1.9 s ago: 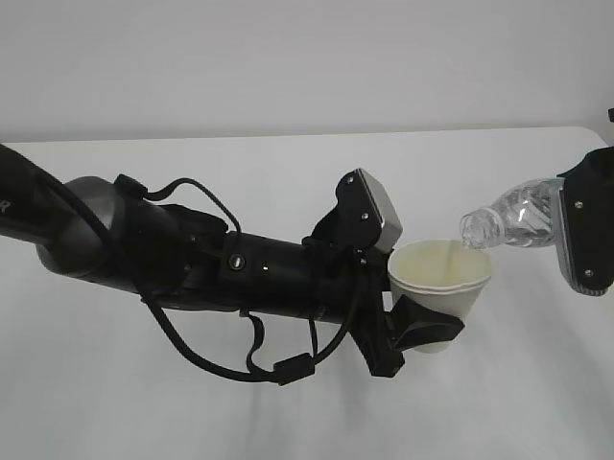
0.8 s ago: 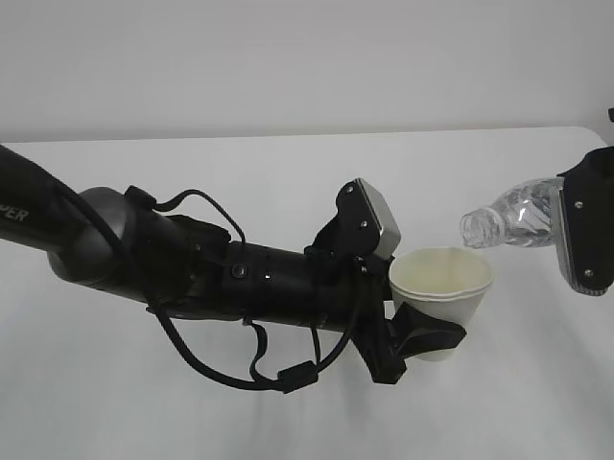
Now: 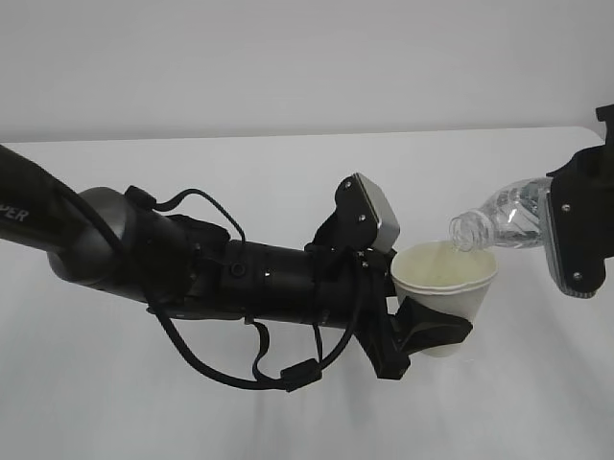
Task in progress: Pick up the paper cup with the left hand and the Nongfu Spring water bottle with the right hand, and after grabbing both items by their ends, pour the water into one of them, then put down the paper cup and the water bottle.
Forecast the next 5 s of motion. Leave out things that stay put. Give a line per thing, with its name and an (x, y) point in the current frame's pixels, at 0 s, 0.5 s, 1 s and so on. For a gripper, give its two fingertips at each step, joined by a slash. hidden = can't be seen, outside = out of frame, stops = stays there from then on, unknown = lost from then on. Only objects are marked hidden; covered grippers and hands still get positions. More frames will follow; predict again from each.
robot's right gripper: (564, 217)/(556, 179) (567, 216)/(559, 177) (567, 216)/(560, 177) (569, 215)/(562, 176) (570, 214)/(563, 176) (570, 213)/(563, 175) (574, 212)/(566, 173) (575, 211)/(567, 173) (569, 211)/(561, 173) (572, 210)/(564, 171) (577, 208)/(569, 170)

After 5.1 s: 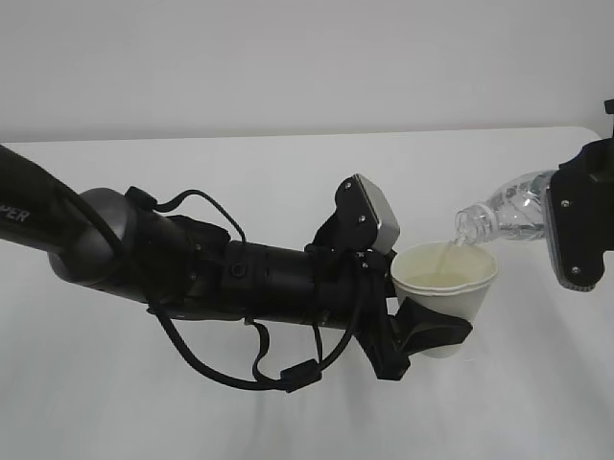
white paper cup: (443, 294) (443, 294) (443, 294) (443, 294) (443, 294) (443, 294) (443, 294) (443, 294) (435, 287) (425, 278) (425, 277)
clear plastic water bottle: (544, 202) (544, 202) (544, 202) (544, 202) (544, 202) (544, 203) (545, 203) (545, 203) (544, 202) (540, 197) (532, 191)
robot's left gripper: (445, 295)/(465, 330) (445, 295)/(465, 330) (445, 295)/(465, 330) (445, 295)/(465, 330) (445, 295)/(465, 330) (445, 295)/(465, 330) (445, 295)/(465, 330) (445, 295)/(465, 330) (434, 287)/(454, 320) (428, 279)/(448, 310) (428, 279)/(448, 310)
robot's right gripper: (577, 208)/(569, 170) (577, 208)/(569, 170) (577, 208)/(569, 170) (577, 208)/(569, 170) (577, 208)/(569, 170) (577, 208)/(569, 170) (577, 208)/(568, 170) (577, 208)/(568, 170) (576, 208)/(569, 169) (558, 215)/(555, 176) (545, 219)/(550, 180)

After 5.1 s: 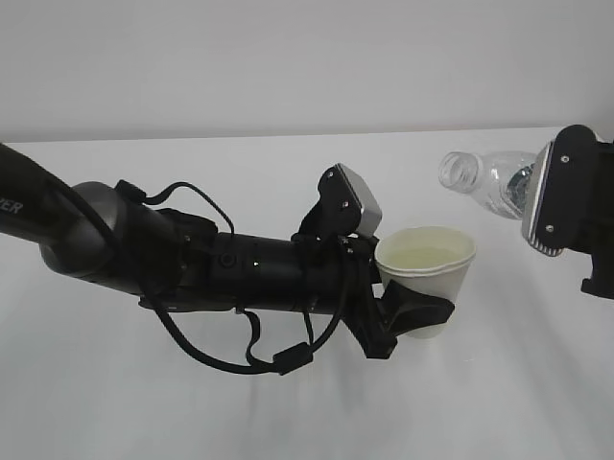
white paper cup: (425, 277) (425, 276) (425, 276) (415, 268) (395, 242) (376, 210) (370, 204) (355, 196) (307, 180) (277, 186) (262, 181)
clear plastic water bottle: (531, 190) (519, 182) (522, 169) (529, 161) (535, 158) (538, 156) stops
robot's left gripper: (428, 279)/(448, 310) (427, 277)/(448, 308) (427, 277)/(448, 308) (426, 277)/(447, 307) (393, 239)/(414, 264) (381, 216)/(401, 240) (374, 205)/(395, 229) (355, 197)/(376, 220) (308, 195)/(327, 214) (283, 190)/(302, 210) (270, 181)/(288, 200)
robot's right gripper: (544, 219)/(551, 180) (526, 224)/(540, 188) (521, 223)/(543, 191) (519, 221)/(544, 192) (519, 219)/(547, 194) (521, 217)/(551, 193) (524, 215)/(554, 191) stops

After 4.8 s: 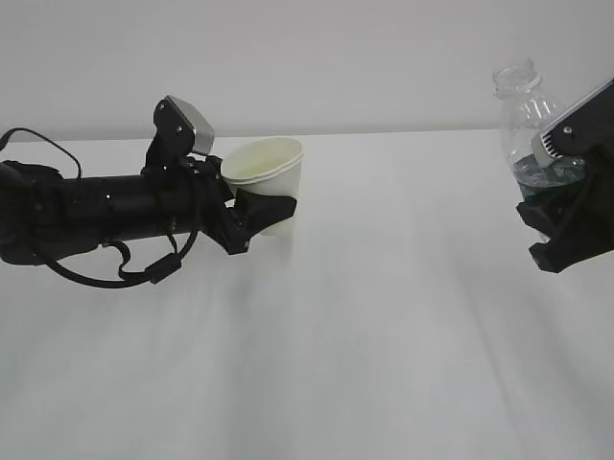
white paper cup: (265, 183) (258, 178) (249, 190) (214, 185) (179, 183) (142, 186) (115, 195) (92, 210) (73, 206) (62, 213) (56, 217)
clear plastic water bottle: (541, 154) (541, 154) (541, 154) (541, 154) (541, 154) (541, 154) (541, 154) (541, 154) (541, 154) (540, 153) (537, 139)
robot's left gripper: (274, 185)/(292, 204) (269, 181)/(287, 199) (257, 190)/(276, 210) (217, 176)/(238, 191) (185, 187)/(208, 200) (152, 186)/(179, 197) (119, 207)/(148, 214) (95, 217)/(127, 223) (73, 214)/(106, 217) (60, 225)/(94, 227) (59, 225)/(93, 227)
robot's right gripper: (525, 215)/(555, 191) (525, 215)/(555, 191) (526, 214)/(556, 190) (526, 214)/(556, 190) (526, 214)/(556, 190) (526, 214)/(556, 190) (526, 214)/(556, 190) (526, 214)/(556, 190) (526, 214)/(556, 190) (526, 214)/(556, 191) (514, 197)/(544, 173)

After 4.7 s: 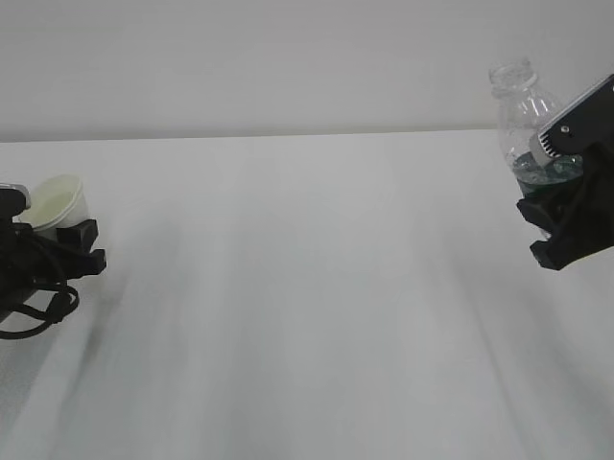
white paper cup: (58, 216) (55, 219) (52, 222) (48, 228) (46, 234) (48, 236) (51, 241) (55, 245) stops
clear plastic water bottle: (539, 151) (535, 129) (531, 107) (528, 94) (526, 94) (528, 92) (534, 88) (540, 83) stops
robot's left gripper: (59, 225)/(93, 227) (59, 225)/(92, 227) (52, 228)/(87, 228) (50, 239)/(84, 239) (47, 245)/(82, 245) (51, 256)/(85, 257) (55, 255)/(89, 255) (56, 256)/(89, 256) (54, 256)/(91, 256) (51, 255)/(94, 256) (43, 257)/(95, 257)
robot's right gripper: (526, 209)/(555, 184) (506, 189)/(536, 166) (493, 150)/(526, 129) (491, 146)/(524, 124) (491, 145)/(523, 124) (490, 146)/(523, 124) (502, 137)/(537, 117) stops

